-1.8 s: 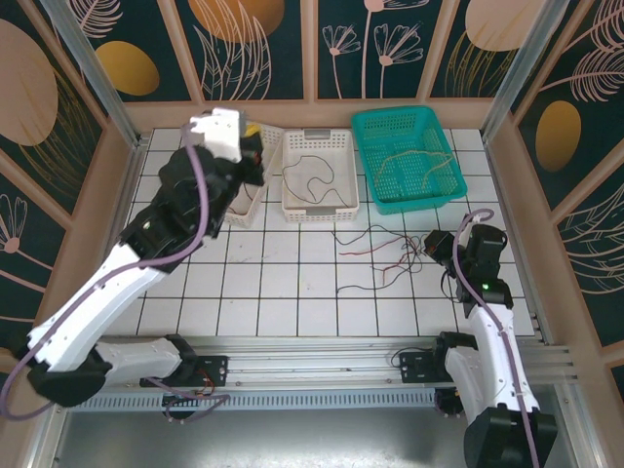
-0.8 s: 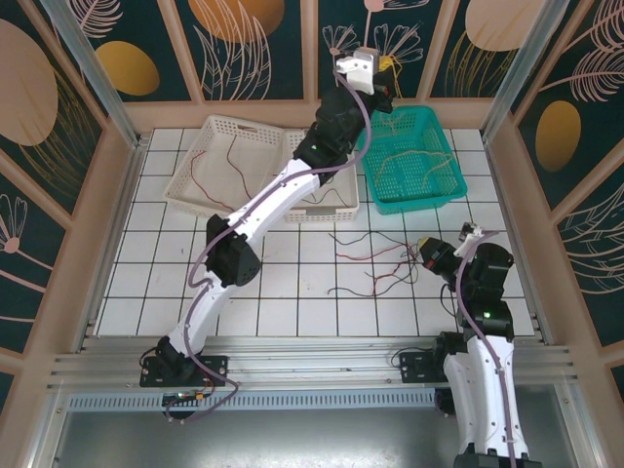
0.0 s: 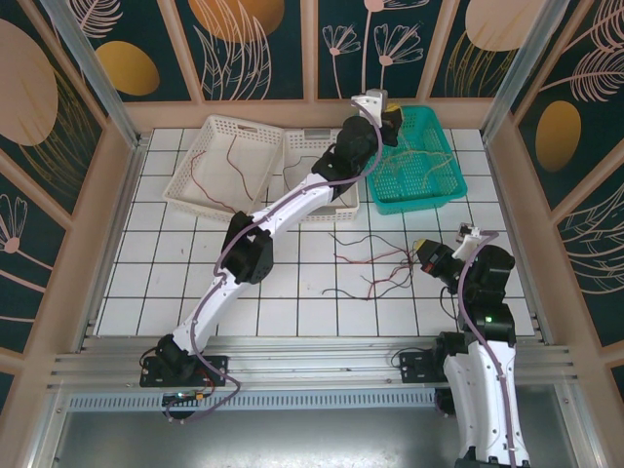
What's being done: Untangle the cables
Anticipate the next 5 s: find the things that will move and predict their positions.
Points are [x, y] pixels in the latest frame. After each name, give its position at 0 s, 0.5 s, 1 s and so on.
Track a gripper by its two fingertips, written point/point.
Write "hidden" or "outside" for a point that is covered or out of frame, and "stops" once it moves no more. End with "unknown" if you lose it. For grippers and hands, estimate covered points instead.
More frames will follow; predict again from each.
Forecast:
yellow cable: [392, 166] [396, 179] stops
red cable: [379, 267] [379, 267] [377, 266] [376, 265] [376, 265] [375, 265] [374, 264] [372, 263] [371, 262] [371, 262] [367, 258]
black cable: [399, 268] [399, 268] [398, 264] [396, 263] [394, 263] [392, 263] [390, 261] [388, 259] [387, 258] [387, 258] [384, 253]
robot's left gripper: [393, 106]/[396, 107] [387, 116]/[407, 120] [345, 142]/[368, 146] [349, 222]/[369, 231] [345, 242]/[368, 258] [347, 244]/[365, 257] [347, 244]/[364, 258] [344, 239]/[360, 253] [338, 239]/[352, 250] [342, 244]/[352, 253] [346, 251]/[348, 253]
robot's right gripper: [418, 242]/[418, 242] [418, 242]/[418, 242] [417, 233]/[417, 233] [412, 231]/[412, 231] [409, 232]/[409, 232] stops

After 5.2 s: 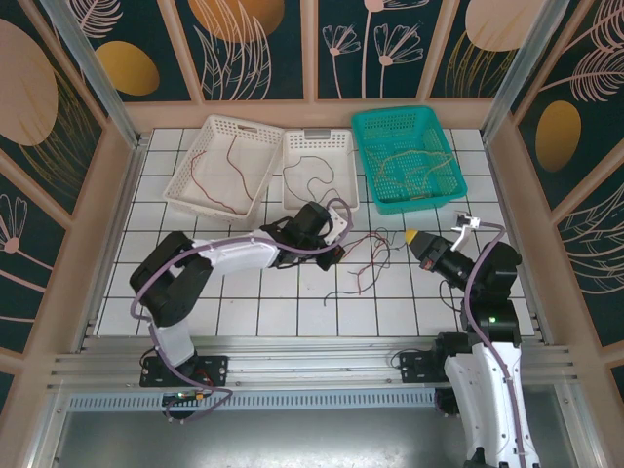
black cable: [362, 265] [331, 230] [273, 176] [281, 152] [307, 143] [332, 143] [337, 153] [333, 172] [328, 180] [324, 181] [320, 181]
red cable: [365, 255] [340, 243] [345, 245] [362, 246] [374, 247] [378, 251] stops
black cable: [381, 250] [374, 246] [382, 251] [390, 255] [395, 258] stops
robot's left gripper: [341, 253]/[341, 253] [295, 210]/[295, 210] [220, 185]/[220, 185] [208, 162]/[208, 162] [260, 120]/[260, 120] [299, 117]/[299, 117] [316, 136]/[316, 136] [320, 168]/[320, 168] [314, 189]/[314, 189] [308, 186]/[322, 186] [302, 175]/[328, 173]
robot's right gripper: [407, 232]/[407, 232] [414, 244]/[414, 244] [419, 256]/[419, 256] [421, 258]/[421, 258] [418, 253]/[418, 253] [419, 249]/[419, 249] [419, 249]/[419, 249] [418, 249]/[418, 249] [418, 249]/[418, 249] [417, 250]/[417, 250] [412, 246]/[412, 246]

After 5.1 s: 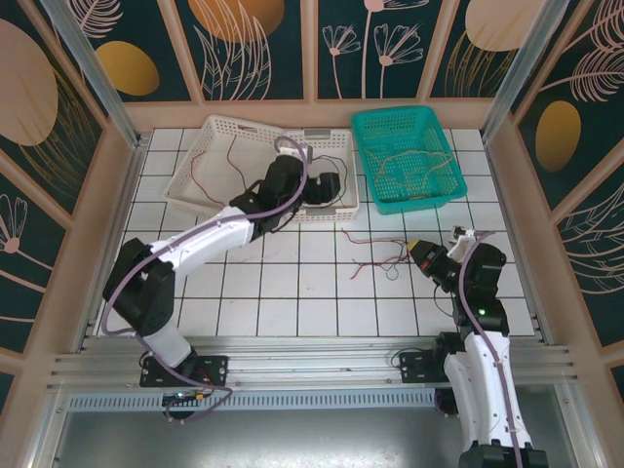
red cable: [376, 252] [365, 254] [354, 257] [353, 261] [357, 257] [357, 260] [352, 275] [343, 288] [343, 291] stops
black cable: [393, 261] [381, 261] [369, 261] [365, 260] [369, 256] [368, 253] [361, 260] [354, 266] [352, 266] [351, 265] [353, 259]
robot's left gripper: [307, 179]/[334, 179] [325, 239]/[352, 245] [332, 250]/[354, 262] [322, 263]/[337, 272] [313, 269]/[328, 279] [315, 268]/[331, 285] [318, 262]/[333, 282] [326, 260]/[339, 280] [331, 264]/[339, 281] [335, 267]/[338, 275] [336, 272]/[336, 273]
robot's right gripper: [409, 244]/[409, 244] [393, 239]/[393, 239] [381, 243]/[381, 243] [384, 238]/[384, 238] [385, 234]/[385, 234] [381, 229]/[381, 229] [372, 232]/[372, 232] [361, 238]/[361, 238] [360, 237]/[360, 237] [360, 234]/[360, 234] [361, 232]/[361, 232]

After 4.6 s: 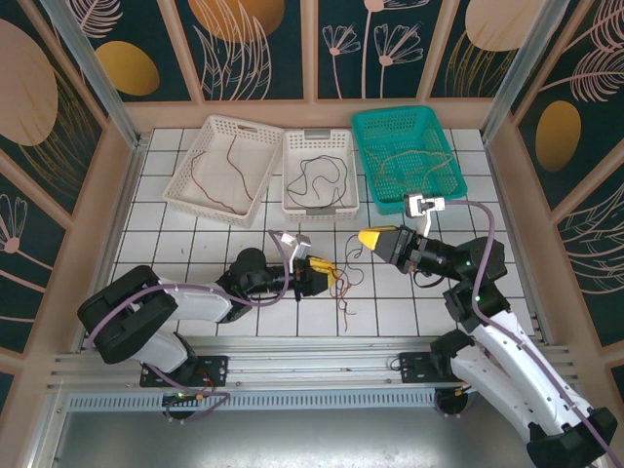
red cable: [341, 292] [340, 294] [322, 284] [287, 262] [237, 229] [228, 211] [220, 200] [217, 195] [225, 179] [230, 172] [231, 175]
black cable: [351, 264] [353, 258] [356, 247] [362, 244] [349, 234] [348, 234] [354, 239] [374, 262] [374, 265] [370, 262] [371, 257]
robot's left gripper: [335, 269]/[337, 275] [335, 273]/[335, 273] [312, 265]/[312, 265] [268, 245]/[268, 245] [200, 216]/[200, 216] [202, 204]/[202, 204] [190, 190]/[190, 190] [183, 188]/[183, 188] [203, 164]/[203, 164] [198, 143]/[198, 143] [214, 159]/[214, 159]
robot's right gripper: [360, 234]/[360, 234] [364, 229]/[364, 229] [396, 214]/[396, 214] [430, 226]/[430, 226] [437, 233]/[437, 233] [437, 238]/[437, 238] [444, 246]/[444, 246] [448, 249]/[448, 249] [435, 239]/[435, 239] [419, 226]/[419, 226] [414, 213]/[414, 213]

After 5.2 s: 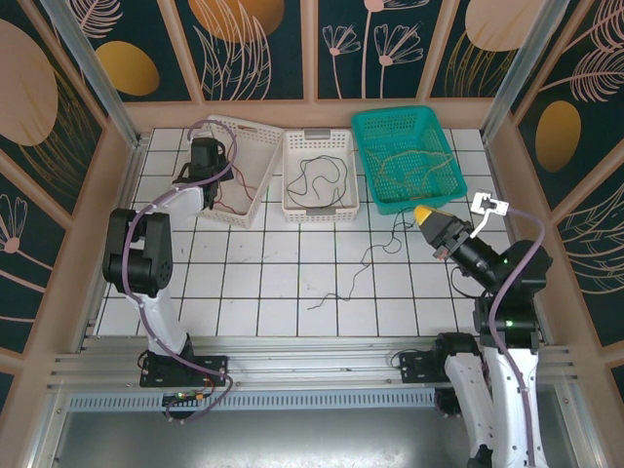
black cable: [372, 254] [389, 214] [378, 152] [341, 132] [321, 151] [316, 173] [313, 180] [314, 185] stops
robot's left gripper: [213, 163]/[217, 162] [206, 155]/[226, 149] [181, 133]/[215, 122] [173, 159]/[207, 147] [168, 162]/[202, 148] stops
robot's right gripper: [417, 208]/[417, 208] [425, 165]/[425, 165] [408, 86]/[408, 86] [367, 31]/[367, 31] [334, 68]/[334, 68] [330, 139]/[330, 139] [325, 153]/[325, 153] [326, 166]/[326, 166] [327, 174]/[327, 174] [320, 172]/[328, 172] [314, 148]/[341, 147]

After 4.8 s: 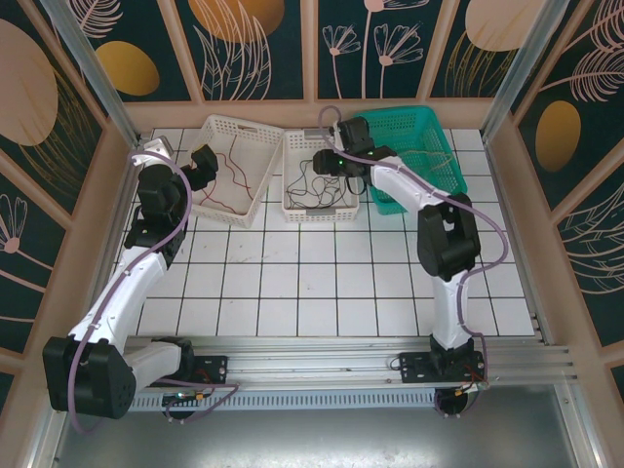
robot's left gripper: [169, 162]/[202, 148] [169, 162]/[202, 148] [167, 164]/[201, 150] [173, 170]/[208, 157] [173, 173]/[208, 161] [174, 175]/[209, 163] [182, 186]/[217, 176] [167, 217]/[203, 209] [169, 222]/[205, 217] [163, 215]/[198, 207] [160, 218]/[195, 209]
robot's right gripper: [318, 164]/[333, 164] [320, 139]/[352, 138] [357, 144]/[395, 139] [428, 170]/[464, 185] [427, 201]/[463, 210] [431, 207]/[465, 216] stops

